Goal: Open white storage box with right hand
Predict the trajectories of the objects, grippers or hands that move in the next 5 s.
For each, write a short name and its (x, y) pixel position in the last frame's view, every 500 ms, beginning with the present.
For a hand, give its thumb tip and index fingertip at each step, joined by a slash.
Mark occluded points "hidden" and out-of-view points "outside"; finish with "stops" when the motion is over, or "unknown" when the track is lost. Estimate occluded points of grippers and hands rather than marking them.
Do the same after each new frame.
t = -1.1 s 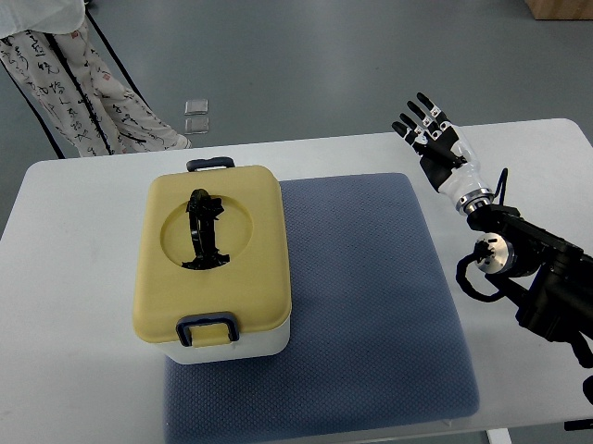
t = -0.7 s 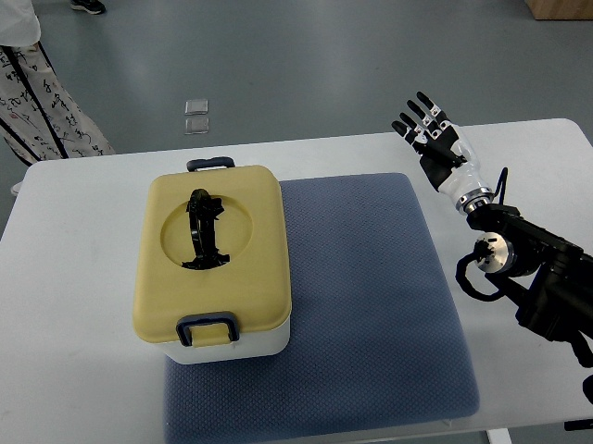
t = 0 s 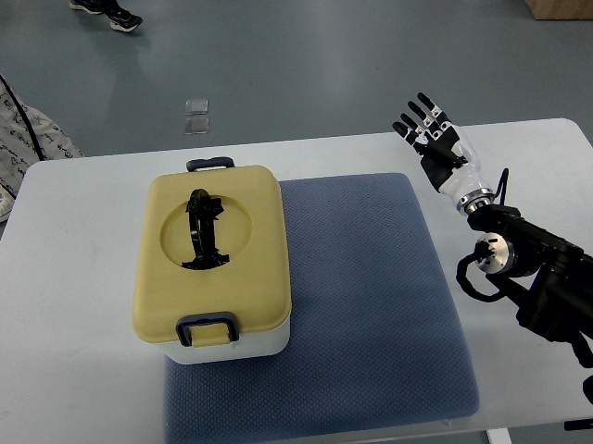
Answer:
yellow lid with black handle: (212, 252) (212, 252) (212, 252) (212, 252) (212, 252) (212, 252) (213, 252) (211, 241) (215, 195) (346, 104) (392, 146)
white and black robot hand: (415, 144)/(421, 95) (374, 144)/(355, 84) (328, 143)/(284, 71) (282, 163)/(207, 101) (245, 216)/(150, 199) (234, 234)/(163, 234) (224, 234)/(186, 244) (218, 216)/(190, 231) (227, 158)/(194, 170) (368, 69)/(342, 76) (411, 121)/(386, 123)

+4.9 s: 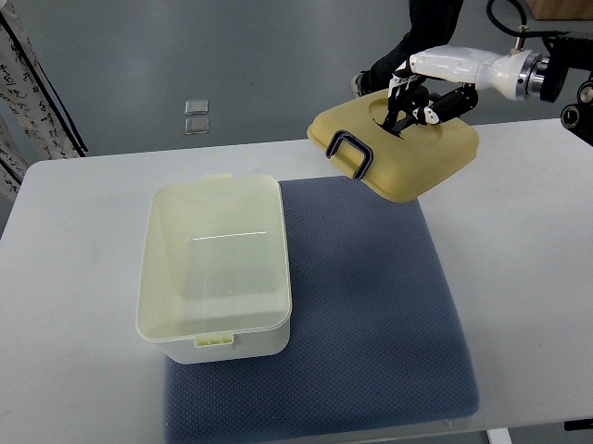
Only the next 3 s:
yellow lid with black handle: (394, 142) (383, 174) (372, 205) (360, 237) stops
white and black robot hand: (413, 117)/(388, 120) (398, 151)/(369, 146) (384, 186)/(350, 172) (369, 221)/(331, 198) (360, 192)/(330, 128) (378, 128)/(375, 60) (411, 117)/(418, 68)

